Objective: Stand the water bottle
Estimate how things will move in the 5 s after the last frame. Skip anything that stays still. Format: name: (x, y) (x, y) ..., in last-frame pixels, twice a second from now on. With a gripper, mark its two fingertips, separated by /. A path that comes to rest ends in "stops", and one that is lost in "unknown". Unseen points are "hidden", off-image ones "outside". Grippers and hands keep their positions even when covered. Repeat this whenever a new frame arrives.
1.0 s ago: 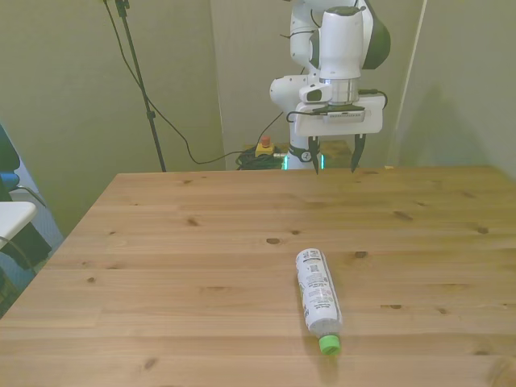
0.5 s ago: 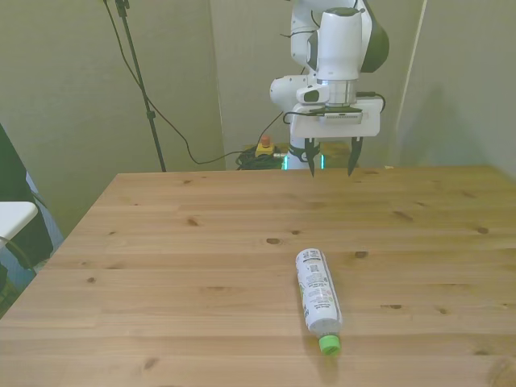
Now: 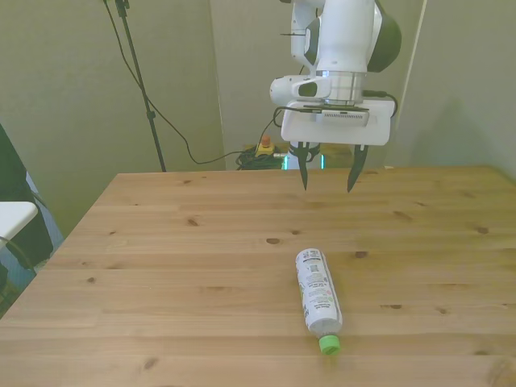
white-labelled water bottle with green cap: (319, 298) (319, 298) (319, 298) (319, 298) (319, 298) (320, 297) (323, 292) (336, 275) (364, 252) (353, 222) (324, 211)
white robot gripper with black fingers: (306, 190)/(348, 193) (304, 251)/(358, 257) (307, 307)/(364, 317) (304, 334)/(361, 347) (300, 341)/(353, 354) (303, 344)/(346, 355) (313, 342)/(340, 347) (326, 318)/(350, 323) (353, 277)/(383, 284) (342, 216)/(369, 226) (313, 197)/(338, 206)

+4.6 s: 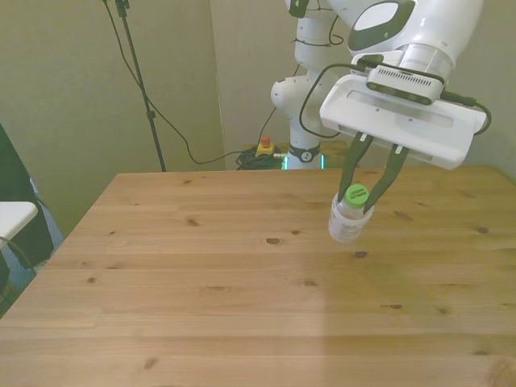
white-labelled water bottle with green cap: (349, 215) (318, 209) (294, 207) (298, 216) (300, 272) (307, 307) (306, 327) (303, 330) (297, 329) (290, 330) (290, 330)
white robot gripper with black fingers: (338, 203)/(364, 214) (307, 195)/(331, 204) (283, 190)/(307, 197) (289, 195)/(314, 202) (288, 243)/(314, 254) (294, 275)/(323, 291) (294, 298)/(321, 316) (290, 303)/(319, 323) (283, 291)/(328, 321) (286, 249)/(342, 279) (302, 212)/(350, 227)

